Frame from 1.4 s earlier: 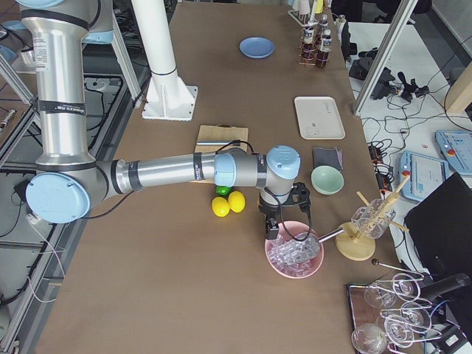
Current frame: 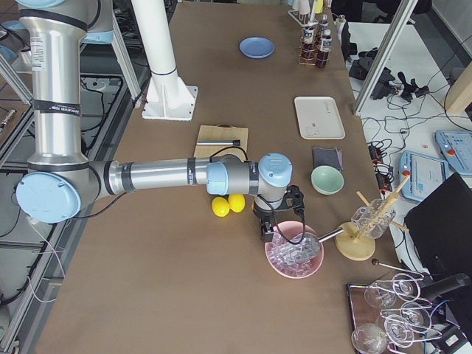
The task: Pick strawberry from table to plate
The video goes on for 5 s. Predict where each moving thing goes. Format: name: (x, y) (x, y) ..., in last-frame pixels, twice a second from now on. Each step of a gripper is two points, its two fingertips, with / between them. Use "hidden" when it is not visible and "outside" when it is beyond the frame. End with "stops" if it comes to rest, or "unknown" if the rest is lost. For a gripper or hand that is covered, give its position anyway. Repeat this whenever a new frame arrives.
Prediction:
robot's left gripper: outside outside outside (266, 10)/(264, 16) (266, 26)/(263, 31) (265, 35)/(263, 39) (263, 39)/(262, 42) (263, 40)/(262, 43) (262, 41)/(261, 43) (261, 43)/(260, 45) (260, 44)/(260, 45)
robot's right gripper: (258, 213)/(263, 238) (258, 211)/(264, 235) (258, 204)/(266, 226) (258, 199)/(266, 221) (257, 196)/(265, 219) stops

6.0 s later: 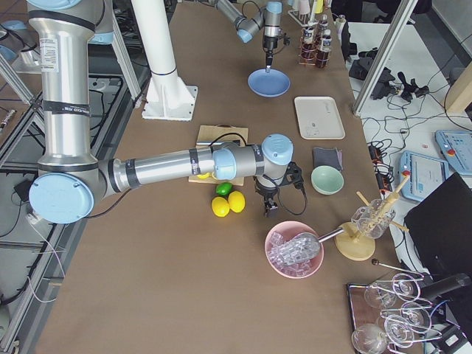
blue plate: (268, 83) (264, 95) (262, 101) stops
red strawberry: hidden hidden hidden hidden (274, 166) (274, 166) (274, 166) (274, 166) (274, 166) (279, 139) hidden
robot's left gripper: (266, 74)/(266, 74) (261, 89)/(261, 89) (259, 92)/(259, 92) (260, 87)/(261, 91) (261, 73)/(263, 76) (263, 63)/(264, 66) (263, 63)/(264, 66) (263, 63)/(264, 66) (263, 63)/(264, 67) (264, 61)/(265, 64) (268, 50)/(268, 53)
robot's right gripper: (258, 192)/(266, 214) (258, 191)/(266, 213) (259, 191)/(267, 212) (272, 171)/(278, 192) (276, 141)/(279, 158) (273, 147)/(275, 163) (273, 156)/(275, 170) (274, 159)/(275, 171) (274, 161)/(274, 167) (280, 136)/(281, 141) (270, 106)/(270, 111)

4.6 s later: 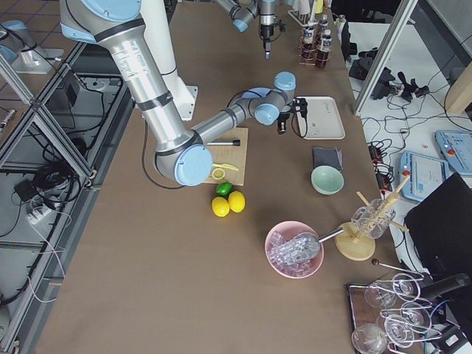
robot's left gripper: (265, 59)/(266, 62) (268, 48)/(269, 51) (270, 42)/(270, 45) (269, 38)/(268, 42) (269, 38)/(268, 42) (269, 38)/(268, 42) (269, 38)/(268, 42) (268, 38)/(267, 41) (269, 35)/(268, 38) (275, 17)/(274, 21) (275, 2)/(273, 7)
robot's right gripper: (279, 128)/(280, 134) (266, 100)/(266, 106) (255, 94)/(255, 99) (255, 100)/(255, 105) (256, 102)/(256, 106) (257, 101)/(258, 105) (258, 101)/(258, 106) (259, 96)/(259, 107) (273, 96)/(273, 110) (286, 133)/(291, 149) (284, 179)/(291, 199)

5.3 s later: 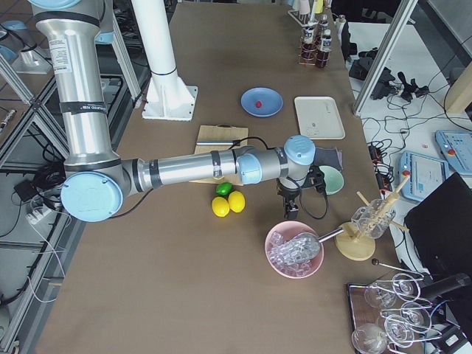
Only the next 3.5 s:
robot's right gripper: (280, 197)/(286, 219) (278, 205)/(283, 228) (276, 206)/(281, 229) stops

